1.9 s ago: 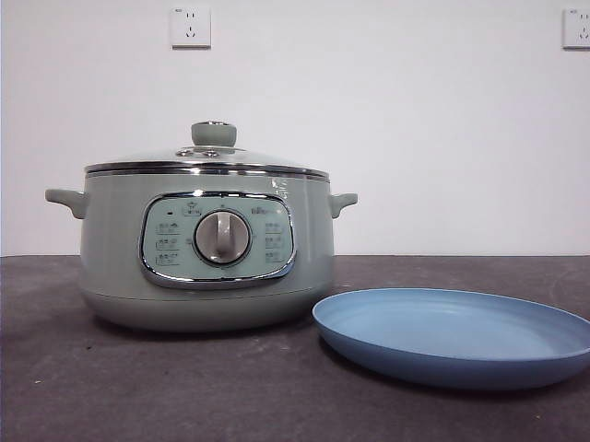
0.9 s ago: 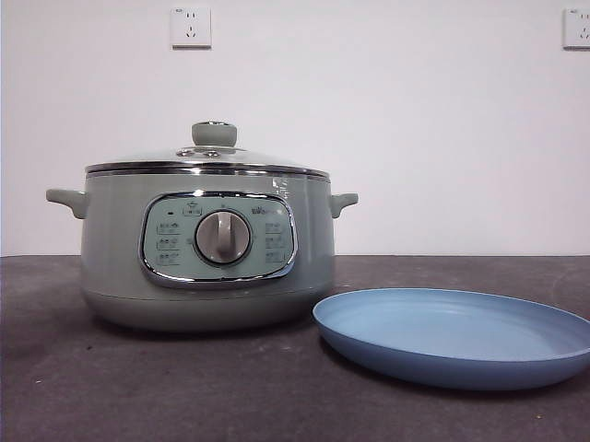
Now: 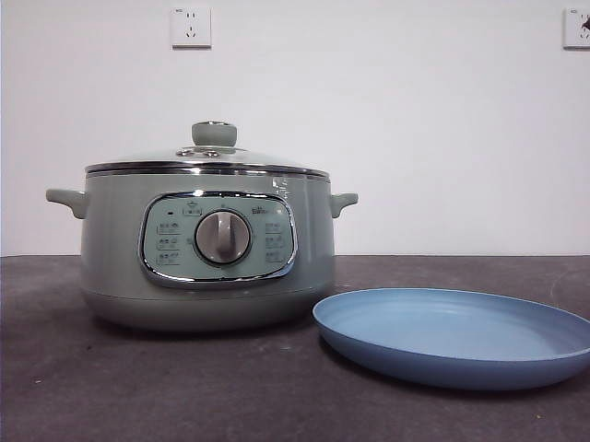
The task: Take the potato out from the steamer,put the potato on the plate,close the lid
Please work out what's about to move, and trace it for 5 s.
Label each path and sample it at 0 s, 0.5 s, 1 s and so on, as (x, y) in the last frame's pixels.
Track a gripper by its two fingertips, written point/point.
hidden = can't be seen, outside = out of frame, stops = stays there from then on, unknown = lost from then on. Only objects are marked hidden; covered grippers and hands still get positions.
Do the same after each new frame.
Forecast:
glass lid with green knob: (208, 158) (208, 158) (208, 158) (208, 158) (208, 158) (189, 116) (117, 30) (57, 5) (38, 2) hidden hidden
left gripper: outside outside (165, 76)/(220, 46) (187, 134)/(244, 119) (196, 145)/(242, 140) (176, 94)/(221, 89) outside outside outside outside outside
right gripper: (582, 24)/(584, 27) (582, 24)/(584, 27) (581, 24)/(584, 27) (581, 24)/(584, 27) (580, 23)/(583, 26) (579, 24)/(582, 26) (577, 25)/(581, 28) (547, 40)/(553, 45) (417, 7)/(439, 58) (210, 71)/(279, 118) (184, 219)/(260, 225)

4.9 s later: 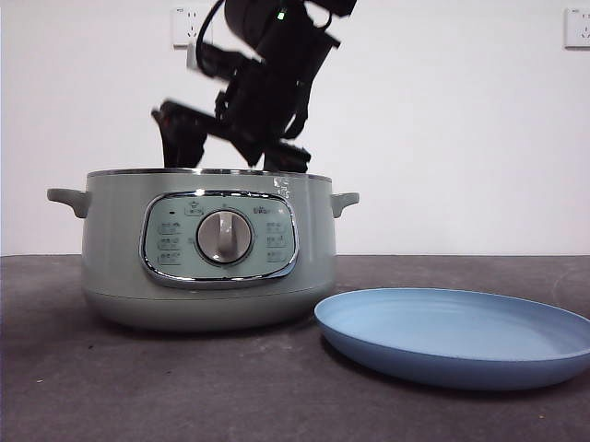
glass lid with green knob: hidden hidden hidden hidden hidden hidden hidden (85, 9) (153, 69) (196, 130) (206, 149)
orange-brown potato: hidden hidden (310, 0) (363, 0) (427, 63) (442, 240) (467, 308) (471, 313) stops
left gripper: outside outside outside outside outside outside outside outside (155, 52)/(203, 47) (183, 107)/(227, 103) (194, 131)/(238, 128)
right gripper: (182, 219)/(261, 226) (194, 217)/(256, 222) outside outside (391, 76)/(463, 71) (394, 234)/(464, 231) (416, 301)/(485, 298) (407, 244)/(492, 258) (438, 52)/(526, 98) outside outside

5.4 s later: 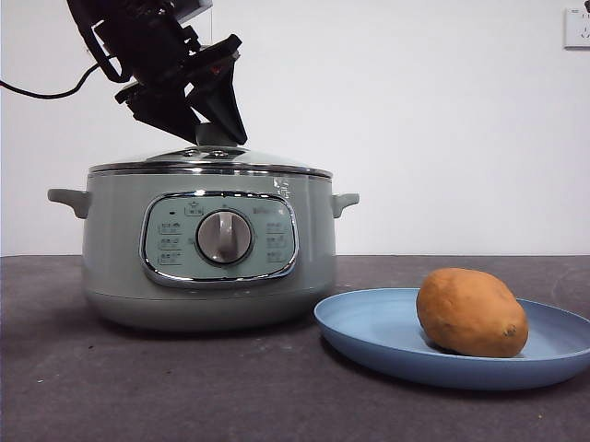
left gripper: (199, 145)/(243, 143) (195, 142)/(254, 129) (106, 4)/(166, 0) outside outside outside outside outside outside outside outside
right gripper: (585, 3)/(588, 11) outside (572, 25)/(579, 31) (565, 7)/(573, 11) (566, 0)/(571, 0) stops

